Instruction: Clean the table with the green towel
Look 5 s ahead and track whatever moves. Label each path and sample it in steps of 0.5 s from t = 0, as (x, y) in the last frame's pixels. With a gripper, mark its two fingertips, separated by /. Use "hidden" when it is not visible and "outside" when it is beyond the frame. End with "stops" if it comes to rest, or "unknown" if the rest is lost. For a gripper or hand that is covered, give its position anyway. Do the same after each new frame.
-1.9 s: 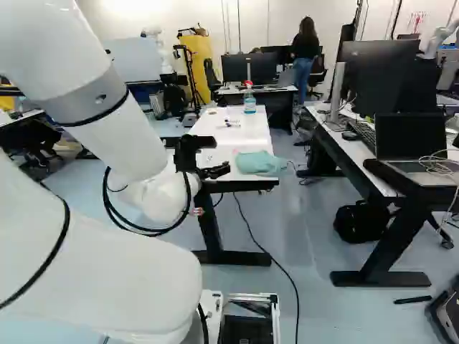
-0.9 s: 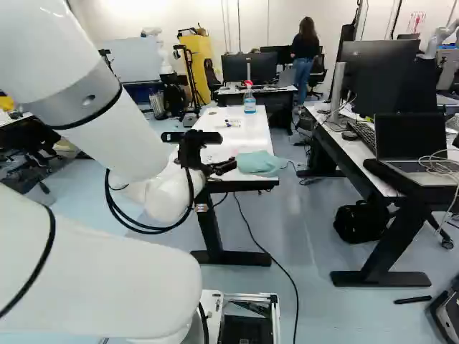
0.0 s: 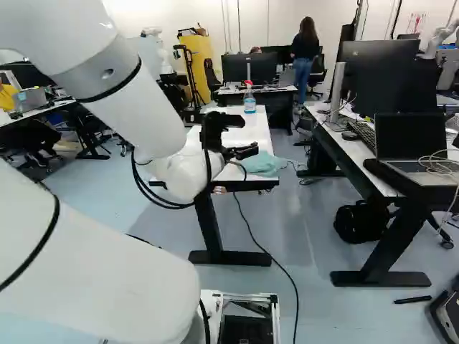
robot's right gripper: (225, 142)/(257, 146) (238, 141)/(269, 145) (243, 144)/(273, 148) (244, 149)/(272, 153) (242, 151)/(270, 153) (243, 155)/(271, 158) (245, 158)/(273, 161) (248, 159)/(271, 161) (259, 160)/(261, 160) (259, 157)/(261, 157) (259, 149)/(261, 149)

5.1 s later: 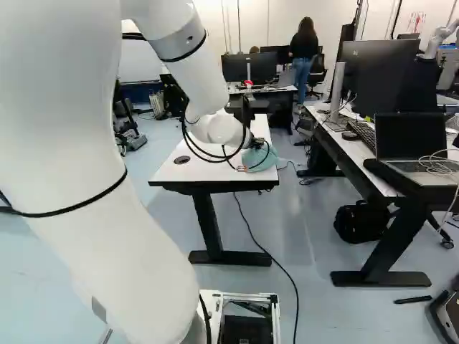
green towel: (259, 156) (259, 150) (259, 140) (256, 136) (253, 133) (252, 133) (253, 138) (253, 143) (253, 145) stops
robot's right gripper: (259, 147)/(261, 147) (259, 138)/(262, 139) (259, 129)/(261, 129) (257, 125)/(259, 125) (253, 123)/(255, 123) (251, 122)/(253, 122) (252, 129)/(254, 129) (253, 134)/(255, 134) (253, 138)/(255, 138) (253, 141)/(255, 141) (253, 144)/(255, 144)

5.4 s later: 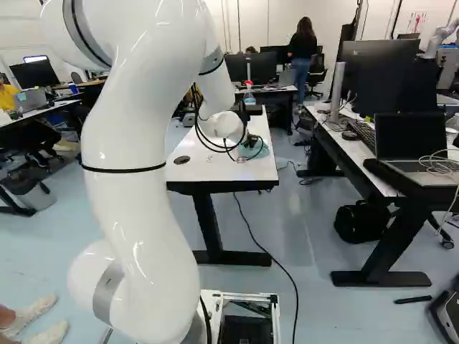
green towel: (253, 148) (253, 148) (247, 148) (240, 148) (240, 151) (246, 151) (251, 149) (251, 148) (248, 150) (245, 151) (244, 152)
robot's right gripper: (253, 147)/(254, 147) (252, 147)/(254, 147) (247, 145)/(248, 145) (239, 145)/(241, 145) (238, 150)/(240, 150) (246, 150)/(248, 150) (251, 146)/(253, 146) (251, 142)/(253, 142) (242, 143)/(244, 143) (240, 146)/(242, 146) (244, 150)/(246, 150)

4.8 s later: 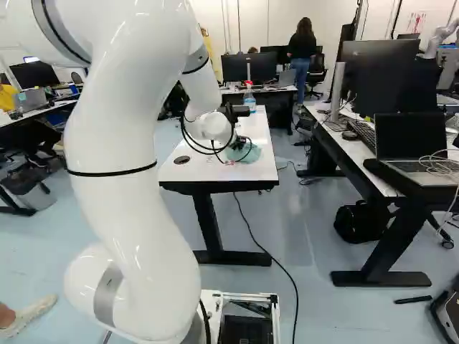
green towel: (243, 152) (246, 152) (250, 151) (253, 151) (250, 161) (247, 164) (246, 157) (248, 151) (250, 143) stops
robot's right gripper: (241, 149)/(243, 149) (249, 148)/(251, 148) (250, 145)/(252, 145) (254, 147)/(256, 147) (250, 157)/(252, 157) (247, 158)/(249, 158) (246, 148)/(247, 148) (245, 136)/(247, 136) (250, 133)/(252, 133) (250, 136)/(252, 136) (250, 139)/(252, 139)

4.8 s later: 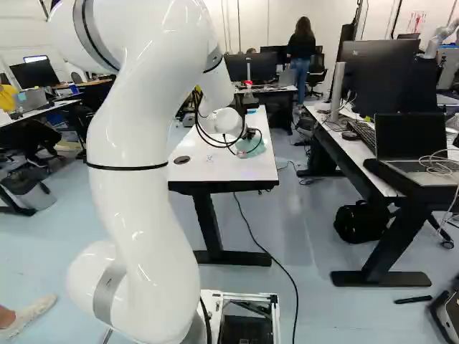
green towel: (250, 146) (250, 146) (250, 146) (250, 146) (250, 146) (248, 146) (242, 146) (239, 150) (240, 152) (247, 152) (254, 151)
robot's right gripper: (250, 138)/(252, 138) (250, 142)/(252, 142) (250, 147)/(252, 147) (250, 147)/(252, 147) (250, 145)/(252, 145) (248, 142)/(250, 142) (240, 144)/(242, 144) (235, 148)/(237, 148) (237, 152)/(239, 152) (247, 151)/(249, 151) (255, 147)/(257, 147)

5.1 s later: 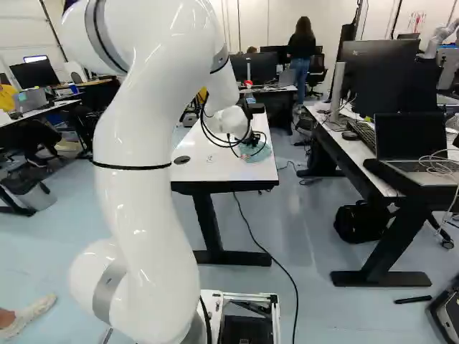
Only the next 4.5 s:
green towel: (255, 150) (251, 148) (243, 148) (239, 150) (242, 153) (246, 154) (248, 156) (248, 157) (243, 160) (237, 162)
robot's right gripper: (255, 146)/(257, 146) (250, 143)/(252, 143) (241, 144)/(243, 144) (237, 148)/(238, 148) (240, 152)/(242, 152) (248, 152)/(250, 152) (248, 151)/(250, 151) (246, 153)/(248, 153) (239, 155)/(241, 155) (235, 154)/(237, 153)

